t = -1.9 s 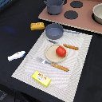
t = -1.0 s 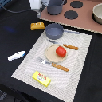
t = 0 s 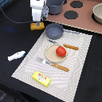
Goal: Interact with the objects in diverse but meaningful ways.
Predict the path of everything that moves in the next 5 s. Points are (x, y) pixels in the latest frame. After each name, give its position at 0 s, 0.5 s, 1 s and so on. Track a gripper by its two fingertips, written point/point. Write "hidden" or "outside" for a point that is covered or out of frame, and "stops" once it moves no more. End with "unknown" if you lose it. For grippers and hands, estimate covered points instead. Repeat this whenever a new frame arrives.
toy bread loaf: (37, 26) (37, 26) (37, 26) (37, 26) (37, 26) (38, 26) (34, 19) (35, 17) (36, 17) (34, 22) (32, 31)
gripper: (39, 23)/(41, 15) (38, 25)/(39, 18) (36, 27)/(36, 19) (36, 28)/(36, 21) (38, 29)/(36, 22) (38, 28)/(37, 23) (34, 20)/(33, 16) (34, 17)/(33, 13) (35, 18)/(34, 14) (32, 24)/(32, 19) (31, 33)/(31, 28)

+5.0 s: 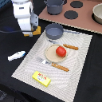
toy bread loaf: (32, 31) (32, 40) (32, 44) stops
gripper: (31, 33)/(31, 28) (29, 41)/(31, 35) (30, 44)/(31, 39) (32, 44)/(34, 35) (24, 46)/(27, 36) (16, 52)/(19, 41) (15, 54)/(19, 43) (14, 57)/(14, 46) (16, 59)/(15, 48) (16, 59)/(16, 48) (16, 58)/(16, 51)

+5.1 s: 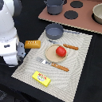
white and blue toy fish: (17, 57) (19, 56) (28, 48) (38, 40) (46, 33) (51, 29) (55, 28) (55, 32) (54, 34) stops
gripper: (16, 59)/(16, 52) (17, 57)/(17, 53) (27, 47)/(27, 43) (37, 40)/(37, 36) (46, 31)/(46, 28) (50, 27)/(52, 24) (54, 25)/(56, 22) (55, 25)/(59, 20) (53, 24)/(61, 16) (51, 27)/(59, 19) (49, 30)/(57, 23)

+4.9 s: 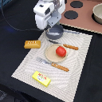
gripper: (49, 30)/(57, 22) (48, 33)/(57, 25) (47, 35)/(56, 28) (45, 37)/(55, 30) (44, 38)/(54, 31) (43, 39)/(53, 32) (43, 39)/(53, 33) (42, 40)/(52, 34) (42, 41)/(51, 35) (42, 41)/(50, 36) (46, 39)/(49, 37)

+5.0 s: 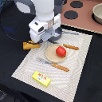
white and blue toy fish: (53, 35) (55, 36) (58, 32) (59, 30) (66, 28) (72, 20) (78, 10) (78, 5) (77, 3) (77, 4) (78, 4)
gray frying pan: (55, 33) (58, 34) (60, 30) (62, 29) (68, 26) (74, 18) (81, 9) (79, 4) (77, 3) (77, 3) (77, 4)
gripper: (46, 39)/(49, 37) (50, 38)/(50, 38) (53, 34)/(53, 34) (54, 33)/(54, 33) (59, 31)/(60, 31) (67, 26)/(68, 26) (75, 15)/(75, 15) (76, 10)/(76, 9) (77, 9)/(77, 8) (76, 8)/(76, 8) (78, 8)/(78, 8)

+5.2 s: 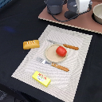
white and blue toy fish: (78, 5) (78, 7) (77, 9) (75, 11) (74, 13) (74, 13) (73, 12) (73, 12) (73, 12) (73, 12) hidden
gray frying pan: (77, 4) (77, 6) (76, 8) (74, 9) (74, 11) stops
gripper: (79, 9)/(79, 9) (78, 12)/(77, 12) (76, 14)/(76, 13) (75, 15)/(75, 15) (75, 16)/(74, 16) (76, 19)/(74, 13) (78, 17)/(76, 9) (78, 16)/(75, 8) (76, 17)/(74, 8) (73, 18)/(72, 9) (65, 26)/(66, 16)

